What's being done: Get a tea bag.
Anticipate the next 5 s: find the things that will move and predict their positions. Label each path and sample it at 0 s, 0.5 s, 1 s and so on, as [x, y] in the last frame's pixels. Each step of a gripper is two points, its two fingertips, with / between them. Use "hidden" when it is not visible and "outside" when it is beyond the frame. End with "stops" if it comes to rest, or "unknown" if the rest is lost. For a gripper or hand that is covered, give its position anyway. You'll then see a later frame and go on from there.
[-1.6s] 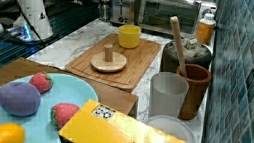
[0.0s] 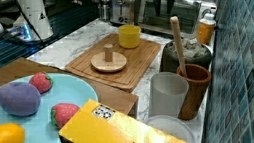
tea bag: [194, 44] [194, 44] [194, 44] [194, 44] [194, 44] [195, 44] [196, 43] [187, 21] [181, 8] hidden [148, 4]
black robot gripper: outside outside outside [181, 24]/[205, 24] [182, 32]/[201, 31] [183, 39]/[197, 38] [192, 41]/[194, 41] [183, 20]/[185, 20] [177, 8]/[179, 7] outside [145, 2]/[147, 2]

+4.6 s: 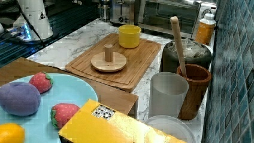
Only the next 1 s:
tea bag: hidden [147, 4] [142, 7]
black robot gripper: outside [144, 3]/[146, 3] [139, 6]/[141, 6]

